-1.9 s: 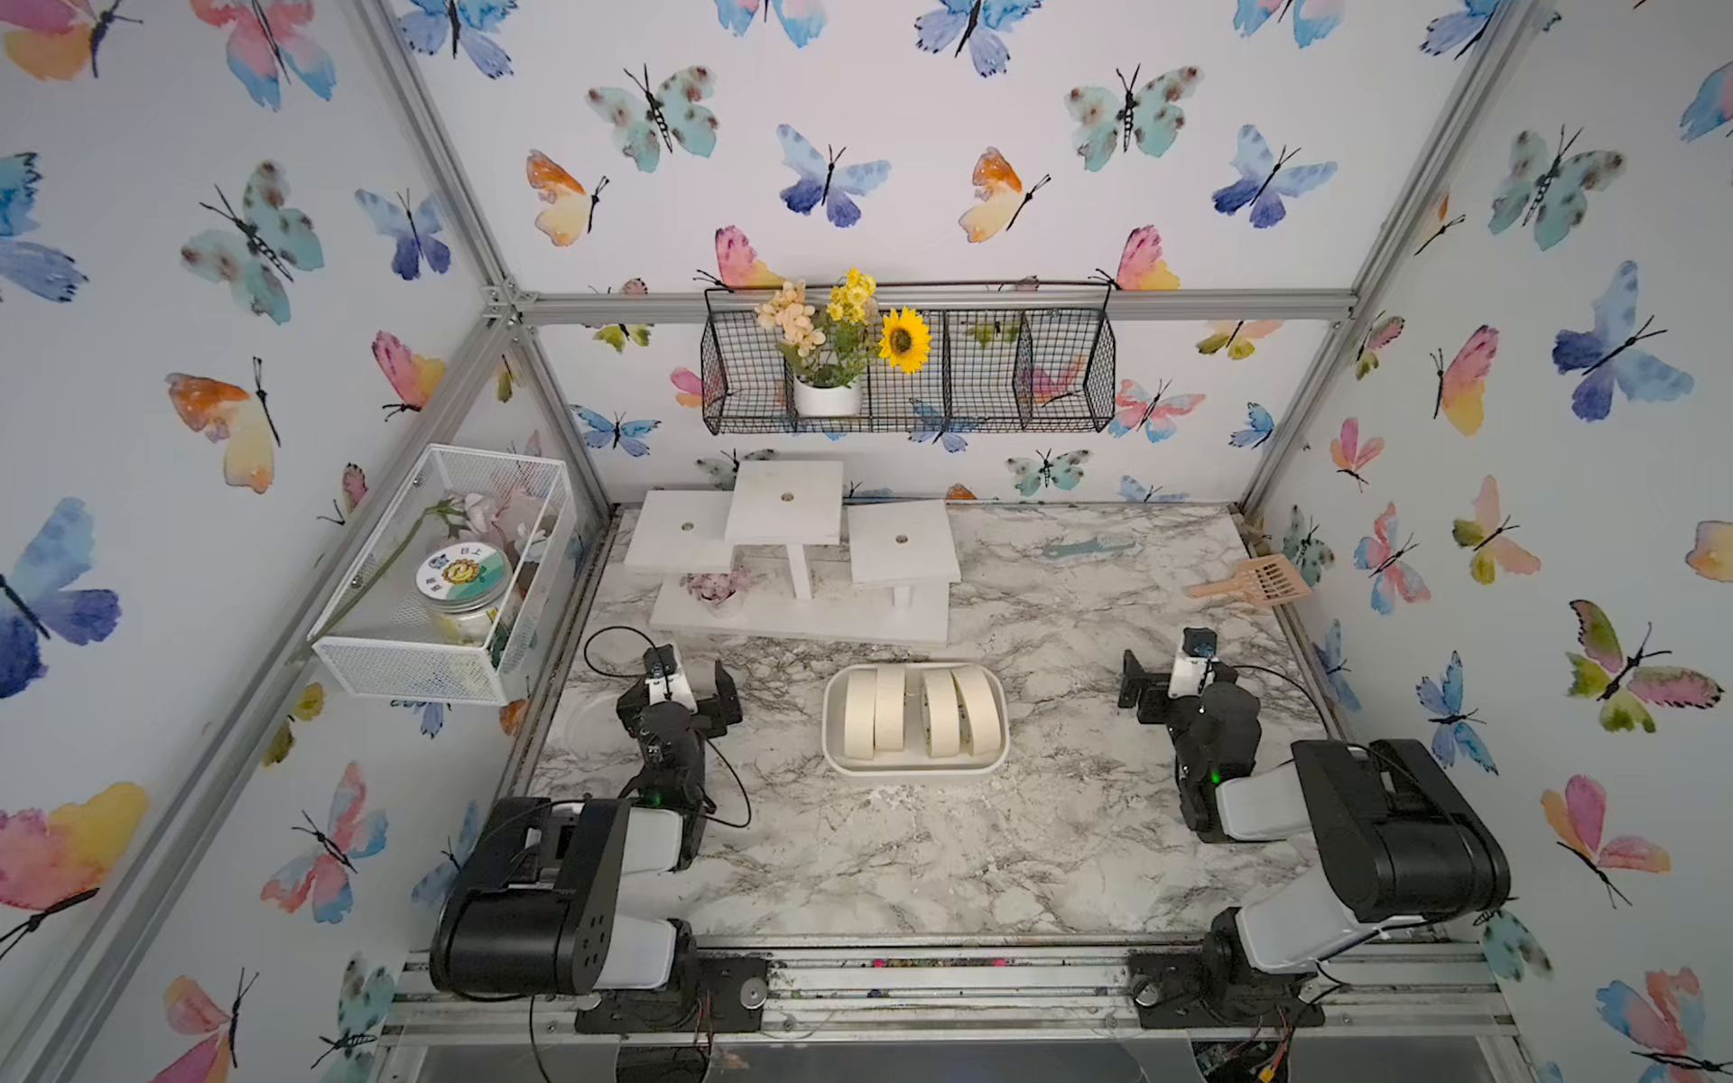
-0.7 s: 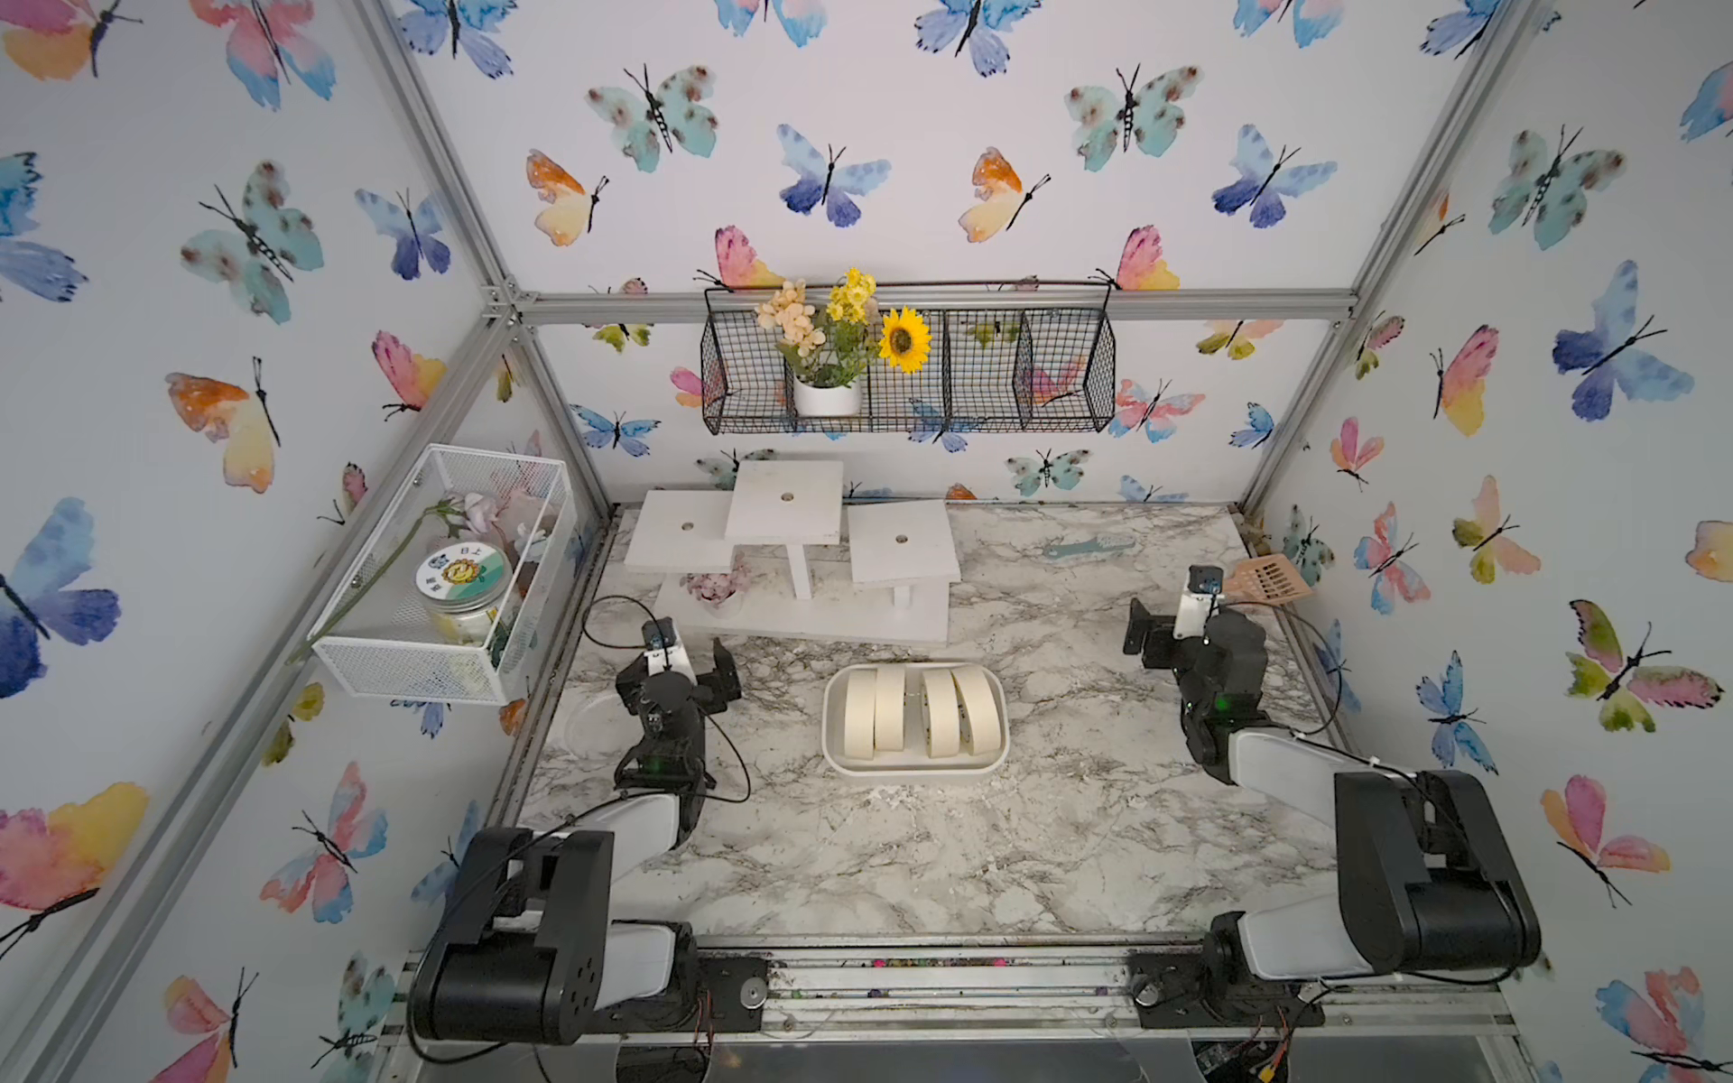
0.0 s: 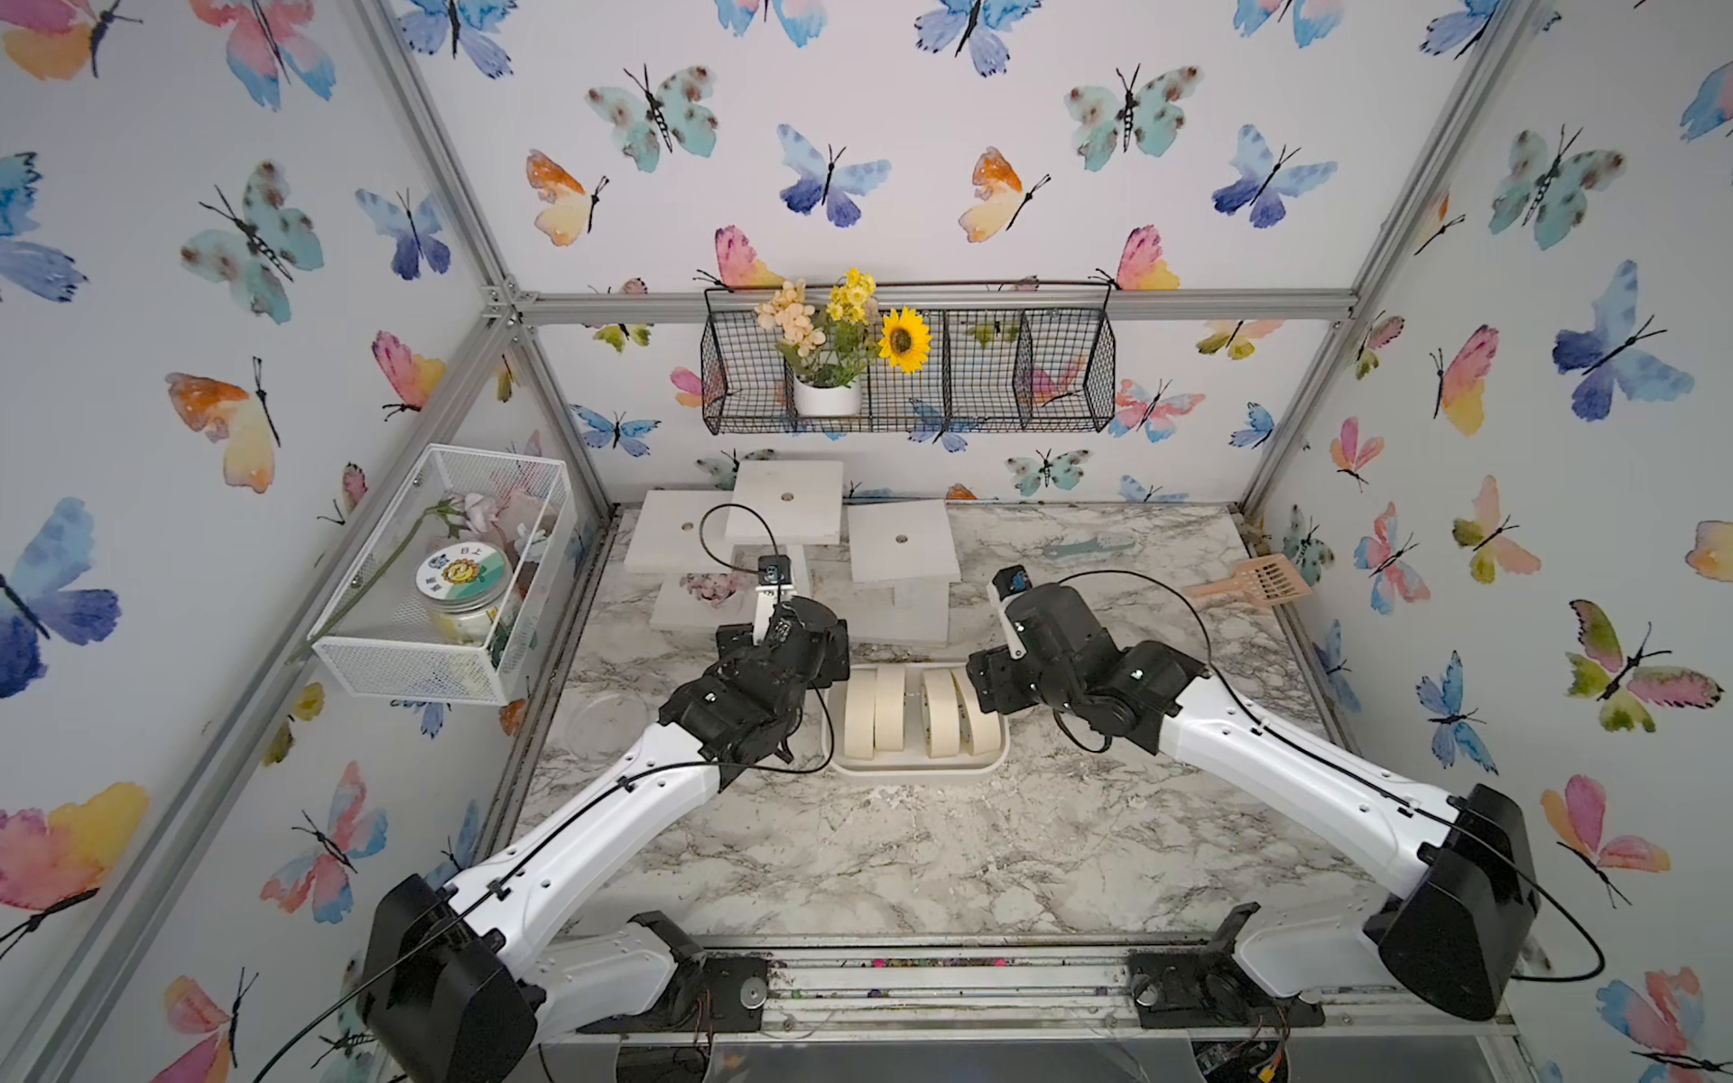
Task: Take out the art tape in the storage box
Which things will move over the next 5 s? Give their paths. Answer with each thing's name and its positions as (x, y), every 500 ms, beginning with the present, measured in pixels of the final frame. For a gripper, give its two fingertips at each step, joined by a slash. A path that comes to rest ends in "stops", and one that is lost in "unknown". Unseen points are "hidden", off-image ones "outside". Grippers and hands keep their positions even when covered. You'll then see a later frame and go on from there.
cream masking tape roll: (978, 709) (978, 709) (978, 709) (984, 664) (1074, 646) (1094, 655) (1091, 655) (1091, 655) hidden hidden (1091, 655)
left gripper: (755, 623)/(829, 617) (742, 644)/(815, 642) (737, 649)/(813, 646) (743, 650)/(819, 647) (749, 650)/(825, 651) (755, 653)/(831, 655) (758, 653)/(834, 655) (758, 653)/(834, 655) (761, 655)/(837, 658) stops
right gripper: (975, 666)/(1037, 650) (959, 701)/(1010, 688) (963, 701)/(996, 692) (979, 669)/(1005, 661) (1061, 641)/(1088, 635) (1061, 647)/(1116, 639) (1075, 644)/(1132, 639) (1078, 612)/(1145, 606) (953, 685)/(1013, 669) (918, 704)/(972, 685) (925, 699)/(956, 690)

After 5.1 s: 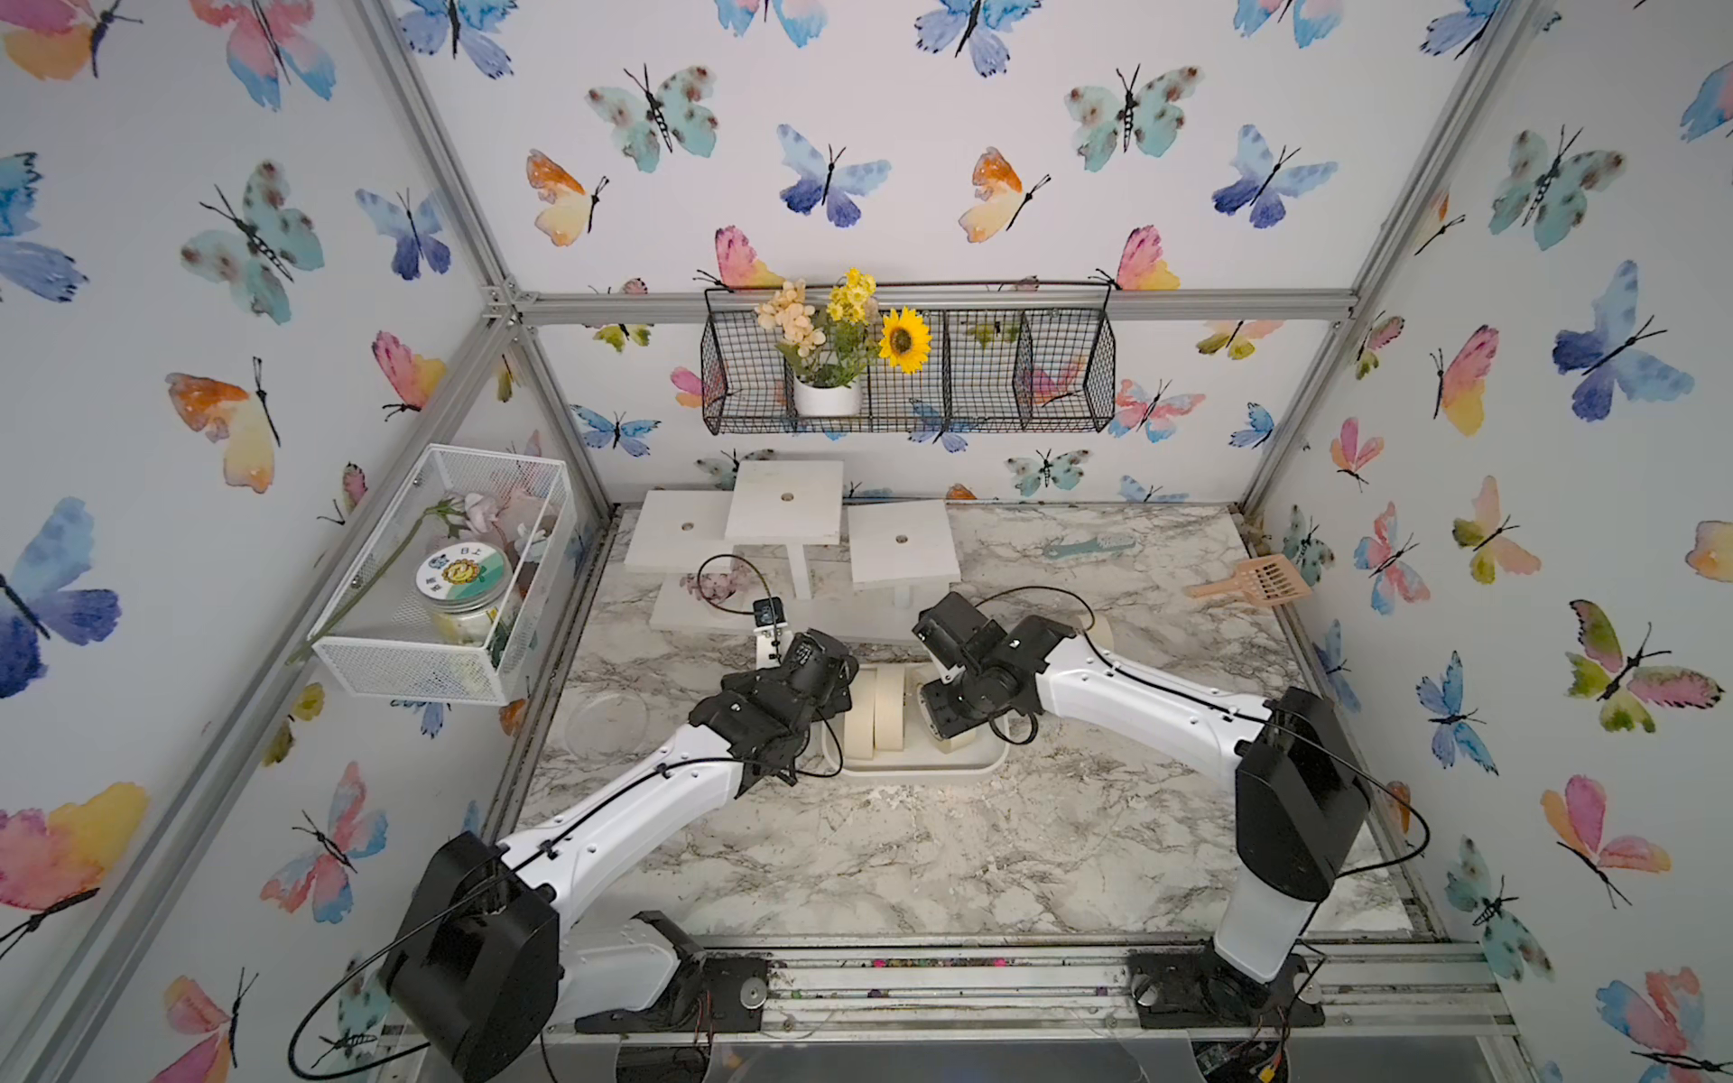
cream masking tape roll: (942, 712) (1086, 606) (1183, 617) (1145, 650) (1141, 652) (1140, 653) hidden (1140, 653) stops
left gripper: (764, 663)/(839, 669) (764, 663)/(839, 669) (772, 661)/(845, 669) (791, 662)/(860, 673) (804, 667)/(868, 684) (813, 671)/(873, 690) (829, 683)/(876, 698) (842, 688)/(872, 696) (843, 688)/(873, 695) (847, 685)/(877, 690) (835, 667)/(864, 672)
right gripper: (926, 699)/(953, 690) (1061, 593)/(1091, 588) (1159, 598)/(1189, 596) (1128, 622)/(1161, 620) (1123, 621)/(1171, 618) (1105, 598)/(1169, 592) (965, 661)/(1027, 644) (928, 664)/(989, 645) stops

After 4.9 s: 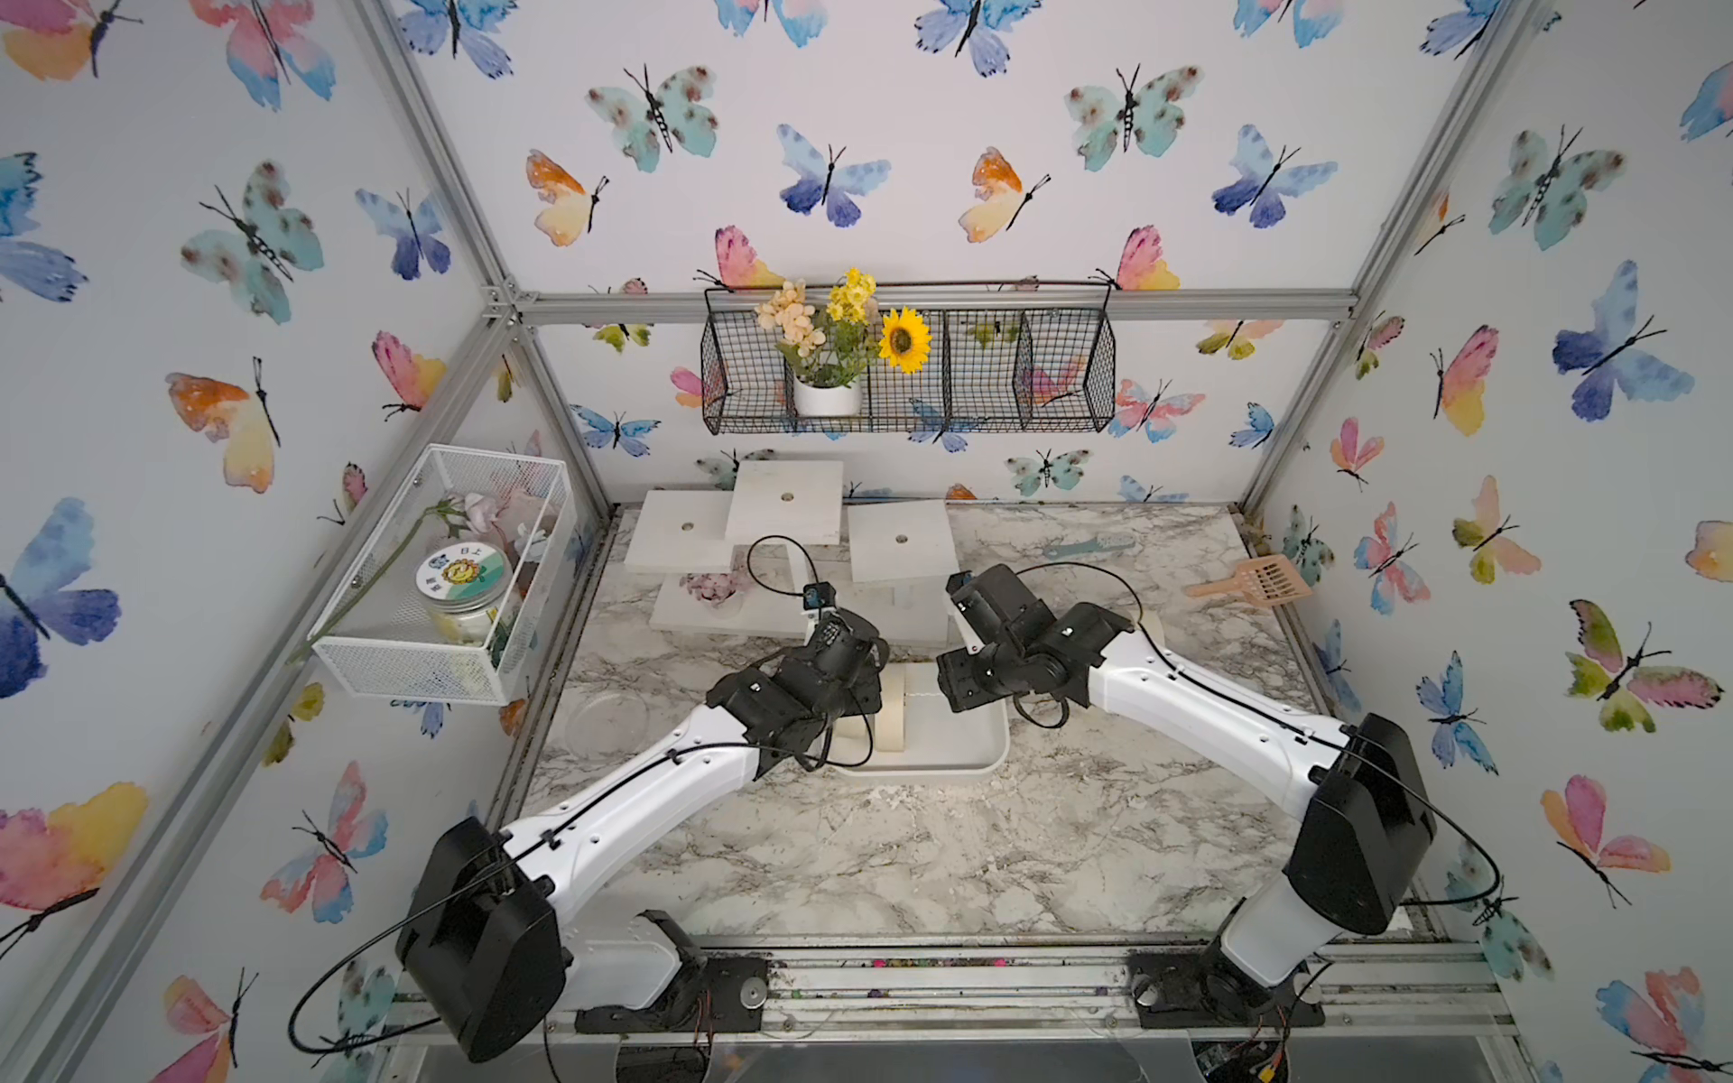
cream masking tape roll: (853, 693) (769, 707) (667, 714) (650, 719) stops
cream masking tape roll: (888, 707) (888, 707) (888, 707) (888, 707) (888, 707) (918, 705) (1042, 693) (1097, 737) (1100, 750) stops
left gripper: (845, 666)/(875, 671) (768, 671)/(796, 679) (714, 671)/(771, 694) (697, 667)/(764, 696) (689, 692)/(759, 715) (694, 687)/(764, 709) (698, 686)/(768, 707) (704, 682)/(775, 704) (707, 679)/(777, 701) (708, 674)/(778, 694) (662, 667)/(739, 659)
right gripper: (940, 669)/(999, 653) (942, 671)/(1002, 655) (945, 674)/(1004, 658) (872, 691)/(930, 672) (849, 695)/(906, 677) (886, 691)/(919, 681) (1012, 676)/(1044, 669) (1067, 715)/(1100, 710) (1072, 722)/(1106, 717) (1070, 707)/(1135, 705) (1168, 643)/(1237, 651)

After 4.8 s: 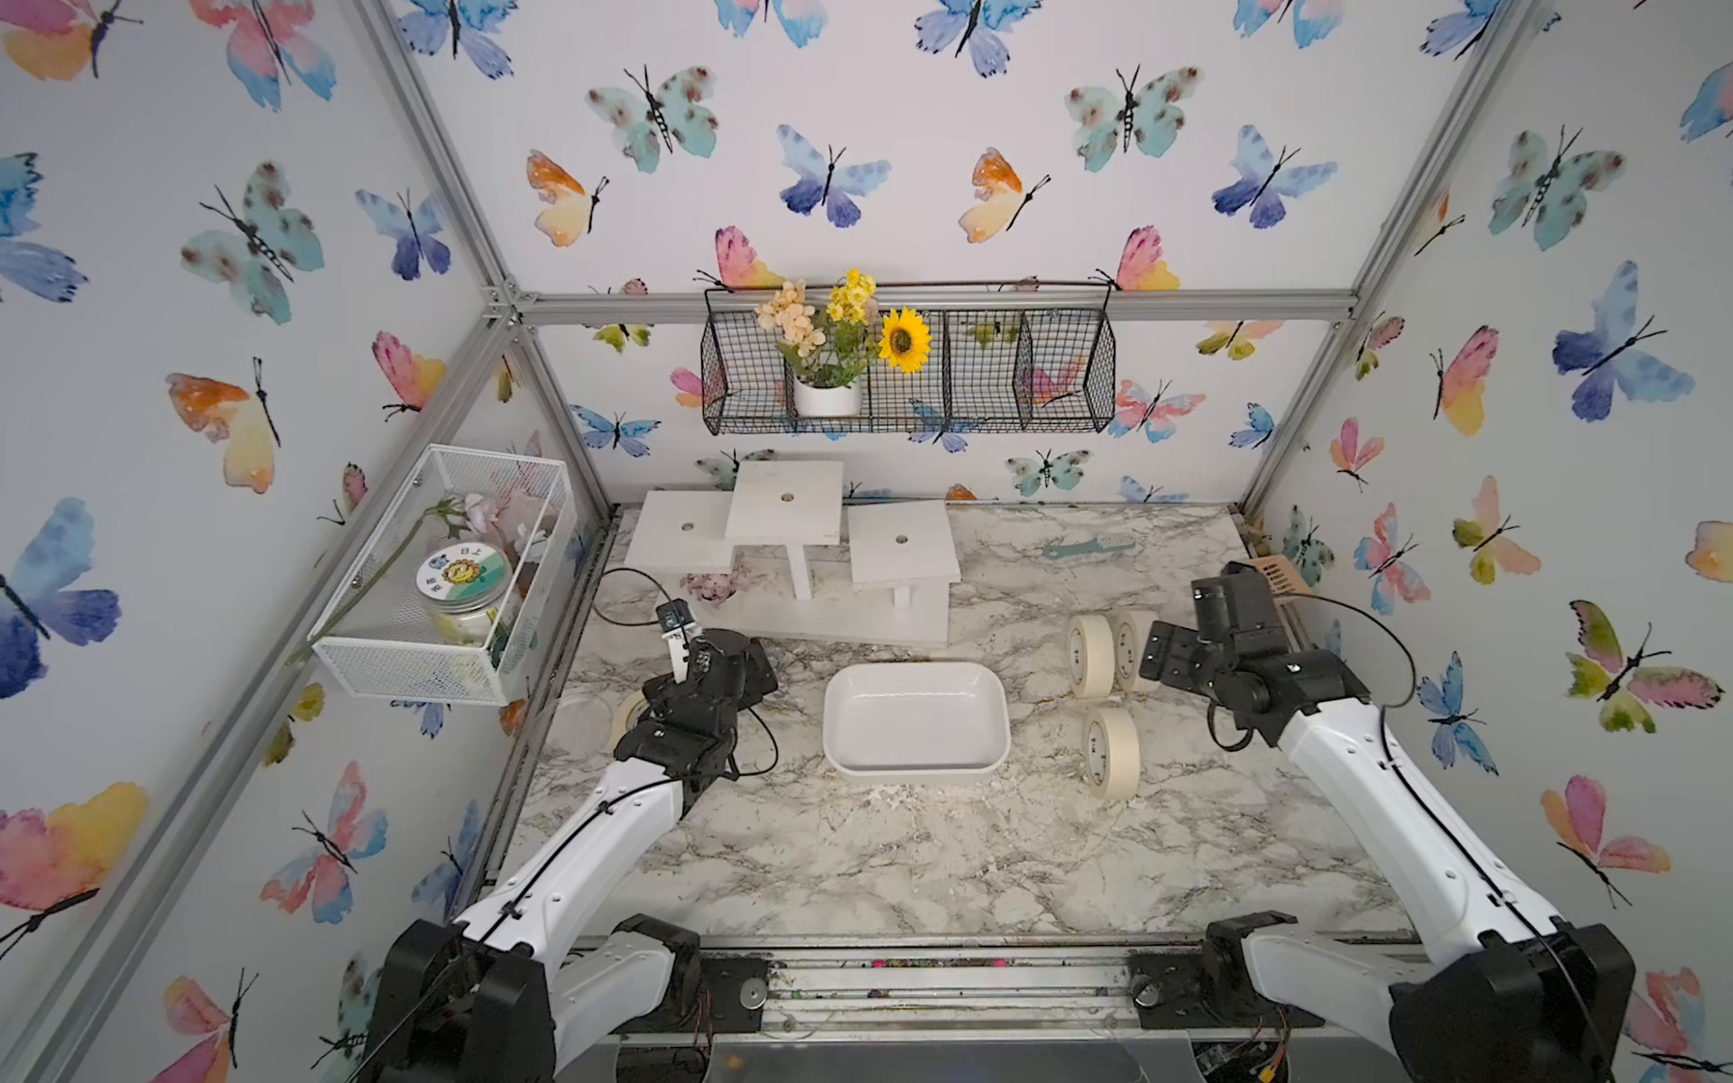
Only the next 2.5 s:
left gripper: (688, 650)/(761, 650) (612, 701)/(696, 677) (619, 688)/(696, 663) (630, 674)/(705, 655) (642, 666)/(718, 655) (642, 666)/(718, 655)
right gripper: (1151, 631)/(1218, 639) (1202, 666)/(1273, 674) (1197, 656)/(1268, 671) (1178, 653)/(1248, 669) (1146, 655)/(1218, 663) (1135, 650)/(1208, 655)

